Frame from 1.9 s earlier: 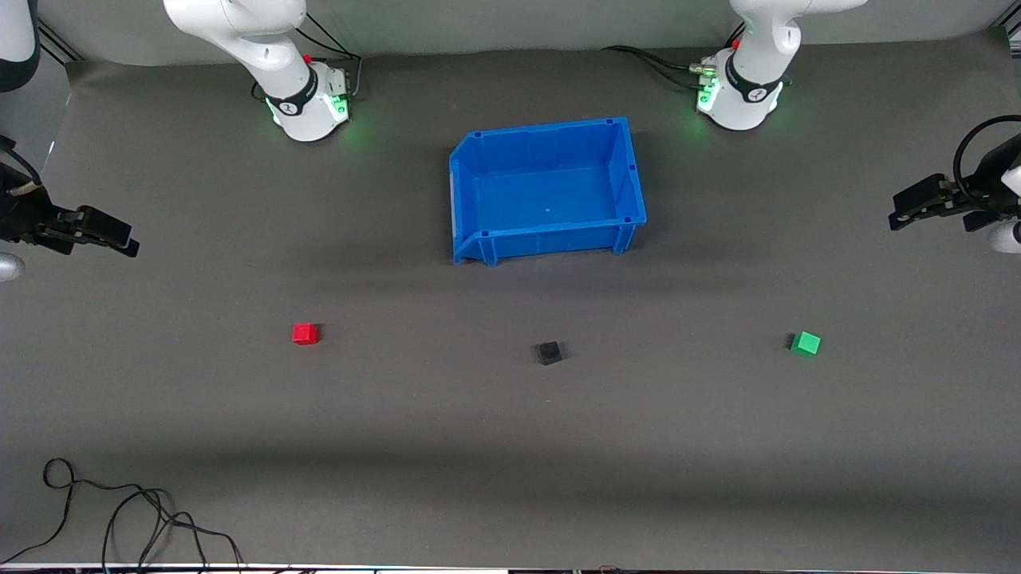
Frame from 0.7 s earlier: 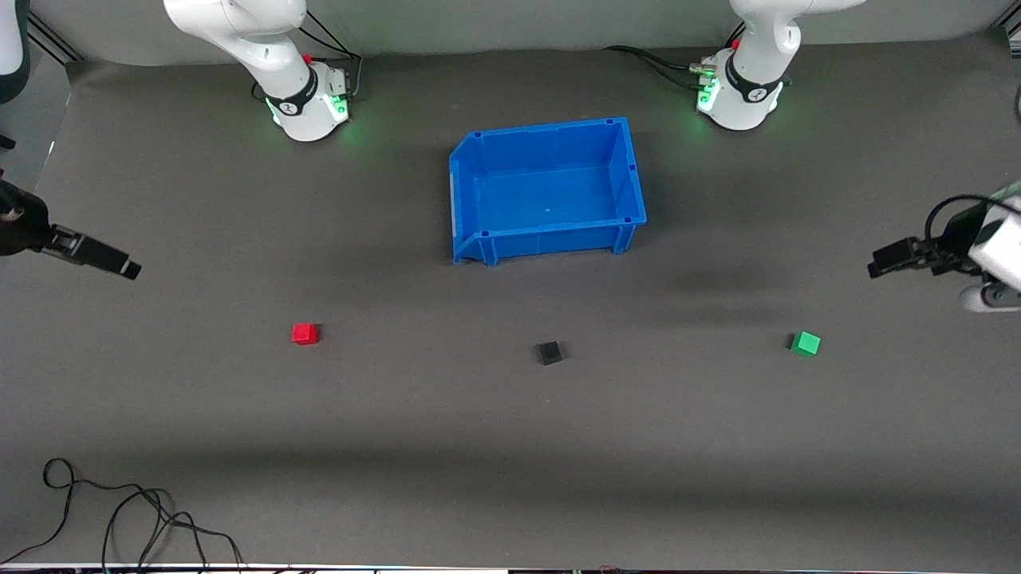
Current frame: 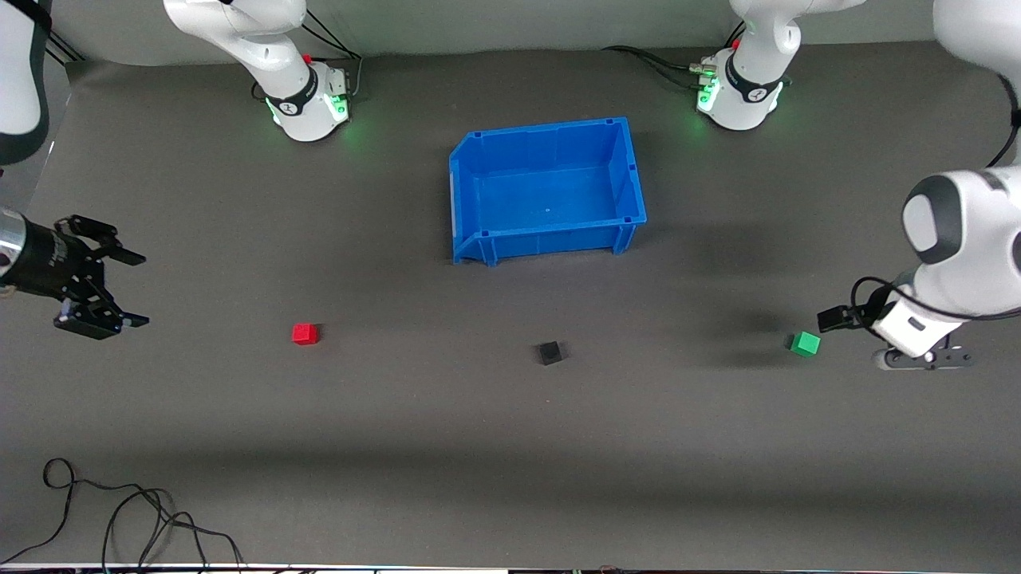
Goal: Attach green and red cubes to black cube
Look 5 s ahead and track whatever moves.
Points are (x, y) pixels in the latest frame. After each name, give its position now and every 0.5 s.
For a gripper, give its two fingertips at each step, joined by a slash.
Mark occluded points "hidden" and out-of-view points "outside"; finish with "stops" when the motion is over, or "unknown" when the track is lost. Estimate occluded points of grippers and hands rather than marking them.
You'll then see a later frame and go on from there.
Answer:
red cube: (305, 333) (305, 333) (305, 333) (305, 333) (305, 333) (305, 333) (302, 337) (301, 341) (346, 344) (433, 338) (490, 338)
green cube: (806, 343) (806, 343) (806, 343) (806, 343) (806, 343) hidden hidden (790, 350) (742, 346) (688, 349) (628, 348)
robot's left gripper: (823, 327)/(873, 325) (788, 346)/(829, 347) (785, 345)/(825, 346) (785, 345)/(816, 346) (788, 347)/(813, 347) (791, 348)/(811, 349) (793, 350)/(811, 351) (783, 361)/(801, 357) (740, 356)/(754, 344) (690, 363)/(693, 345) (632, 360)/(630, 342)
robot's right gripper: (141, 264)/(144, 321) (193, 292)/(188, 348) (264, 321)/(256, 369) (299, 314)/(293, 356) (304, 313)/(300, 352) (305, 322)/(303, 347) (304, 330)/(302, 347) (302, 332)/(301, 350) (350, 336)/(349, 355) (434, 332)/(436, 350) (487, 332)/(493, 349)

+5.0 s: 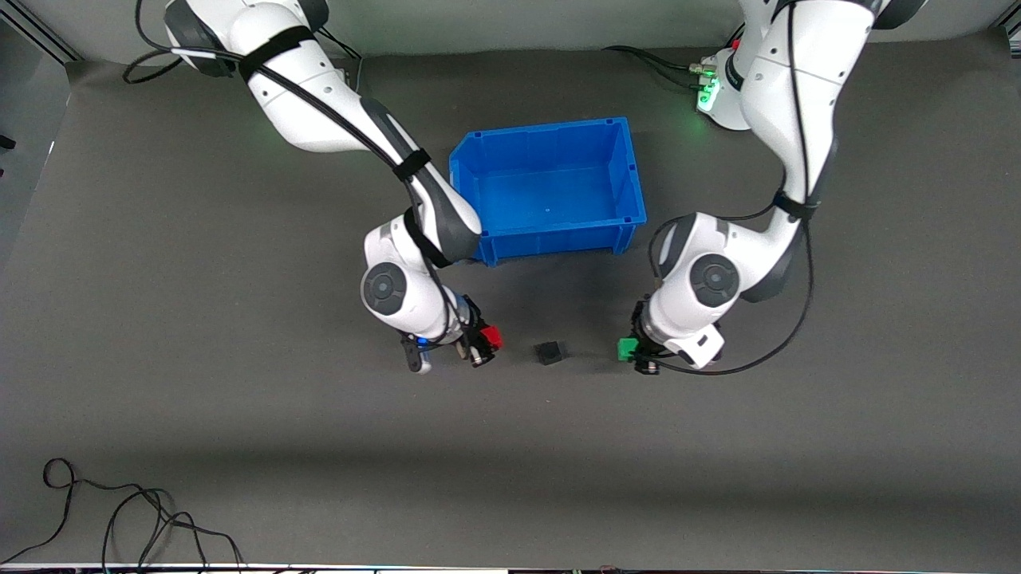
red cube: (490, 338) (509, 349) (525, 356) (534, 356) stops
green cube: (629, 348) (588, 351) (577, 352) (570, 349) stops
robot's left gripper: (633, 360)/(632, 342) (591, 361)/(588, 344) (581, 364)/(576, 347) (573, 359)/(569, 343) (573, 359)/(568, 342) (574, 366)/(564, 327) (630, 366)/(629, 320) (728, 358)/(744, 312) (840, 315)/(873, 274) (863, 270)/(923, 254) (892, 229)/(961, 232)
robot's right gripper: (486, 332)/(492, 349) (506, 344)/(511, 361) (521, 353)/(525, 370) (531, 351)/(535, 368) (531, 352)/(535, 369) (519, 347)/(527, 387) (460, 339)/(473, 382) (370, 311)/(395, 354) (257, 269)/(295, 304) (135, 250)/(184, 271) (77, 250)/(135, 258)

